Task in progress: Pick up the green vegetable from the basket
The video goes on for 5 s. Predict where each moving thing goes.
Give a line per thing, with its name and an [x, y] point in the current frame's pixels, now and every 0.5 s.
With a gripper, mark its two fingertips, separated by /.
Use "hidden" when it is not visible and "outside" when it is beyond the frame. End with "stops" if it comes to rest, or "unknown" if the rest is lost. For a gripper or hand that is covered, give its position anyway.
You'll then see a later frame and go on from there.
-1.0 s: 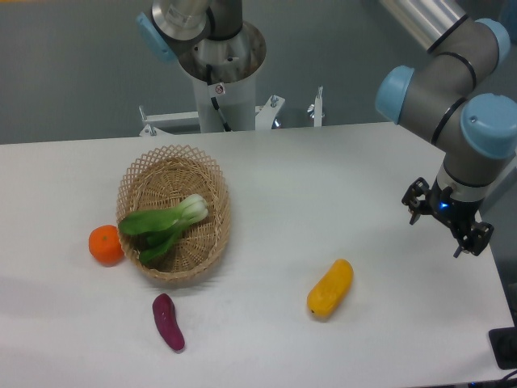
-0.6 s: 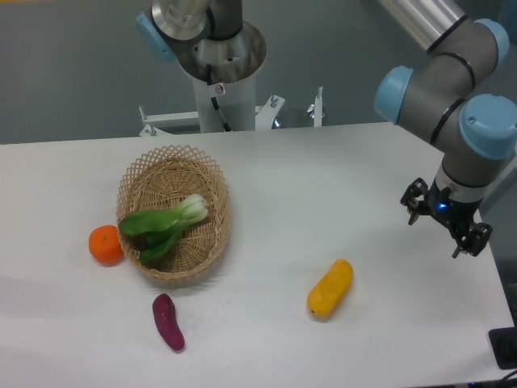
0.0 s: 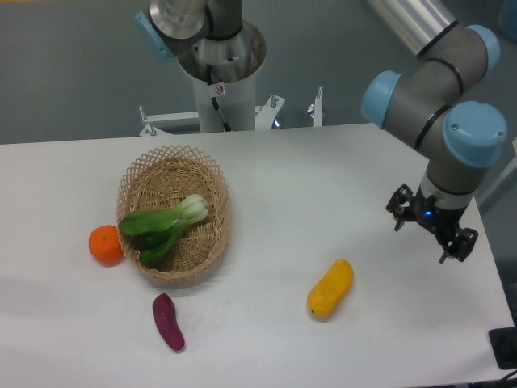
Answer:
green bok choy: [164, 226] [164, 226] [164, 226] [164, 226] [164, 226] [164, 226] [164, 226] [168, 223] [191, 230] [250, 247] [322, 255]
gripper: [444, 257]/[403, 228] [389, 252]/[349, 224] [303, 245]/[268, 216] [231, 235]/[201, 204] [188, 226]/[162, 195] [190, 231]/[164, 200] [186, 233]/[161, 204] [172, 222]/[172, 222] [192, 229]/[192, 229] [254, 245]/[254, 245] [329, 259]/[329, 259]

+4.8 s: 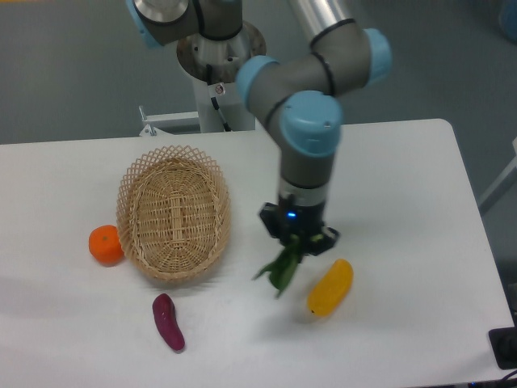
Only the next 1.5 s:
green bok choy: [288, 256] [364, 254] [405, 250] [409, 250]
gripper: [293, 257]/[293, 257] [369, 253]/[369, 253] [411, 247]/[410, 247] [415, 248]/[414, 247]

